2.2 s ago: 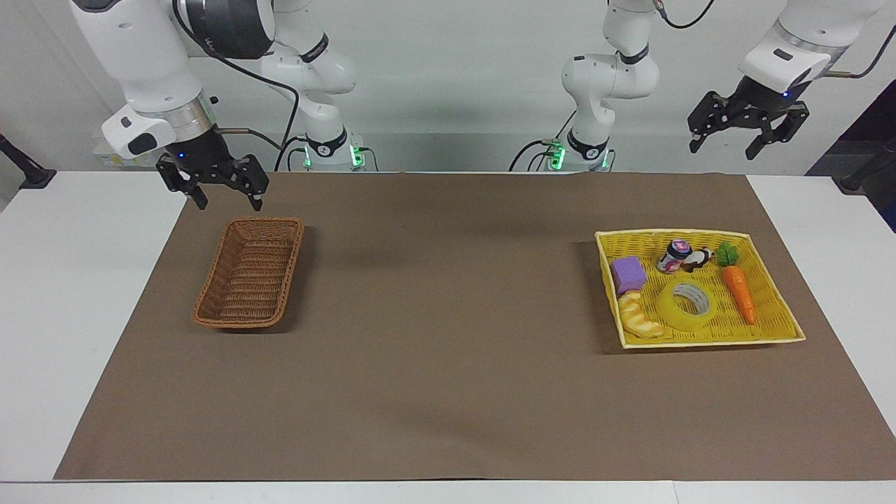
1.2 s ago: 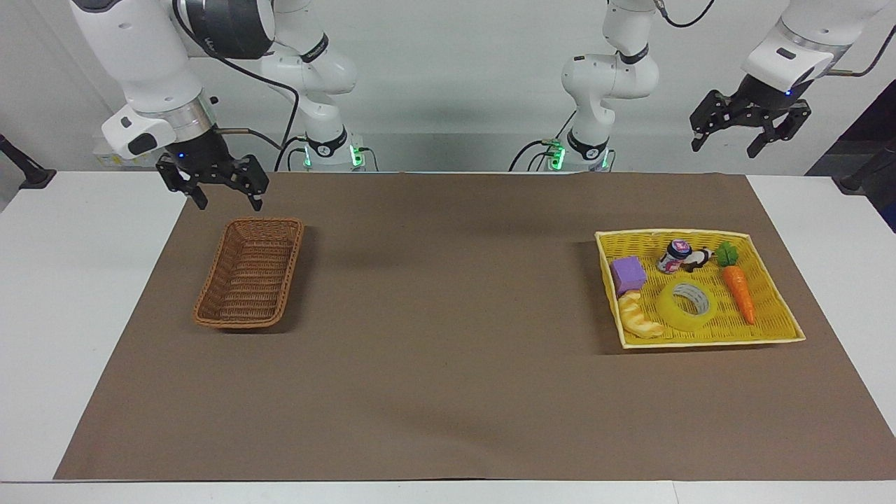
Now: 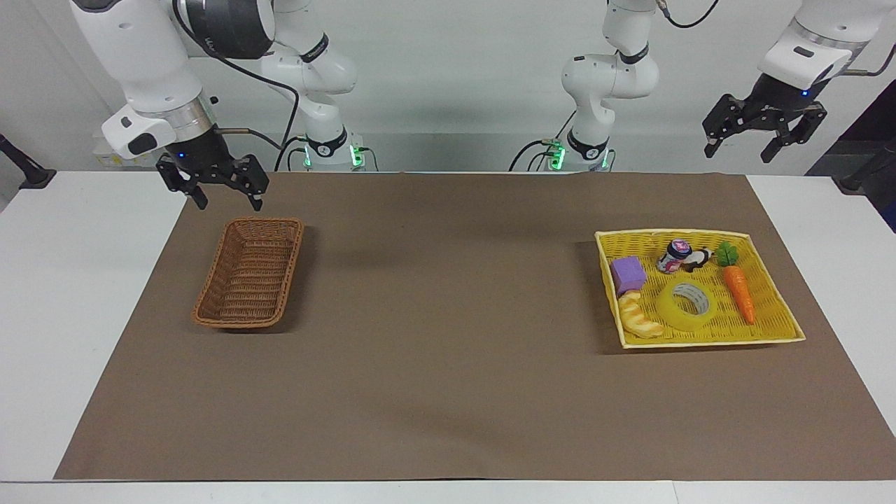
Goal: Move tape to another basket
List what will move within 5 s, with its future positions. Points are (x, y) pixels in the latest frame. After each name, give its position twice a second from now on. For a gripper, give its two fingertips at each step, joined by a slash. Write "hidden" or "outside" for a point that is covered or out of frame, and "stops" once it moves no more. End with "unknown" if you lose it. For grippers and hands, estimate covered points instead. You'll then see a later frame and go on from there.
robot's left gripper: (711, 154)/(764, 159) (716, 157)/(770, 161) (728, 167)/(780, 169) (726, 182)/(778, 184) (734, 179)/(785, 180) (734, 175)/(785, 177) (722, 233)/(768, 233) (715, 285)/(758, 284) (695, 309)/(734, 308) (694, 310)/(716, 310) (710, 304)/(720, 304)
robot's right gripper: (206, 206)/(256, 207) (206, 206)/(256, 207) (206, 206)/(257, 207) (207, 189)/(258, 190) (206, 185)/(257, 187) (207, 185)/(258, 186) (210, 185)/(262, 186) (215, 185)/(267, 185) (196, 184)/(247, 187) (204, 184)/(255, 186) (250, 195)/(297, 193)

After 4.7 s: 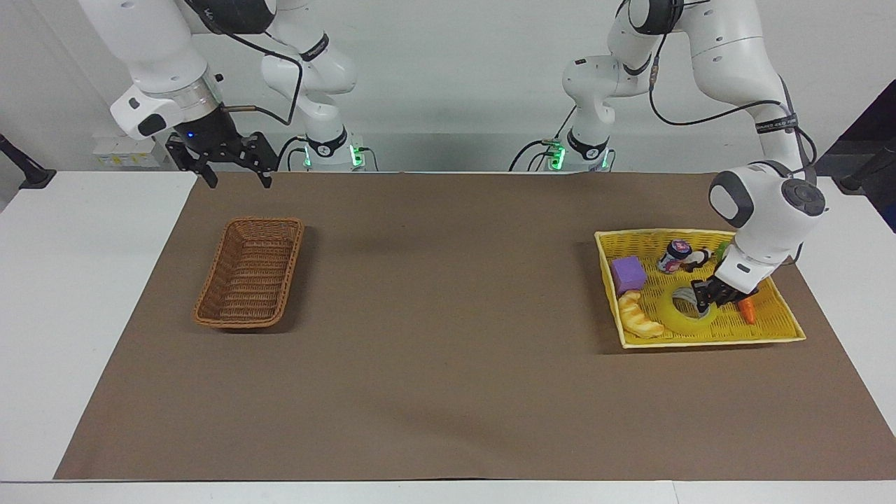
yellow tape roll: (686, 308) (683, 283) (594, 263) (528, 256) (500, 252) (496, 252) (496, 252) (494, 253) (485, 259) (467, 268) (421, 281)
robot's left gripper: (702, 311)/(711, 311) (704, 287)/(713, 288) (610, 269)/(619, 271) (530, 262)/(538, 264) (511, 259)/(518, 261) (508, 259)/(516, 261) (508, 259)/(516, 261) (506, 259)/(527, 264) (516, 260)/(551, 267) (593, 261)/(635, 265) (696, 223)/(748, 228)
robot's right gripper: (216, 184)/(267, 184) (282, 203)/(327, 200) (365, 230)/(401, 220) (446, 258)/(478, 250) (472, 271)/(499, 259) (486, 267)/(502, 259) (486, 267)/(502, 259) (486, 267)/(501, 259) (484, 268)/(499, 261) (455, 283)/(473, 276) (406, 295)/(427, 289)

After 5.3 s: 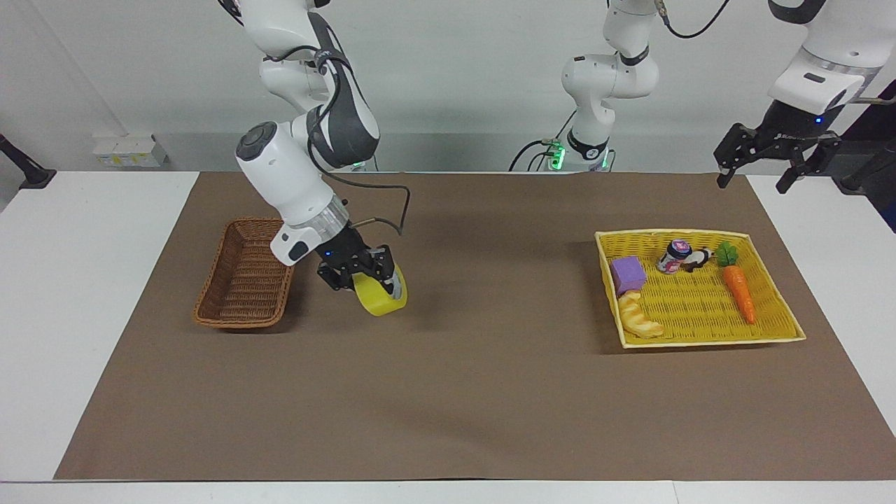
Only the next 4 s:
yellow tape roll: (379, 287) (307, 269) (256, 234) (254, 247) (262, 264) stops
robot's left gripper: (724, 184)/(779, 189) (719, 153)/(773, 158) (719, 149)/(771, 154) stops
robot's right gripper: (366, 296)/(389, 291) (286, 272)/(314, 270) (238, 234)/(266, 235) (236, 257)/(260, 258) (249, 268)/(270, 270) (223, 254)/(263, 258) (192, 228)/(237, 234) (186, 192)/(235, 198) (187, 184)/(238, 189)

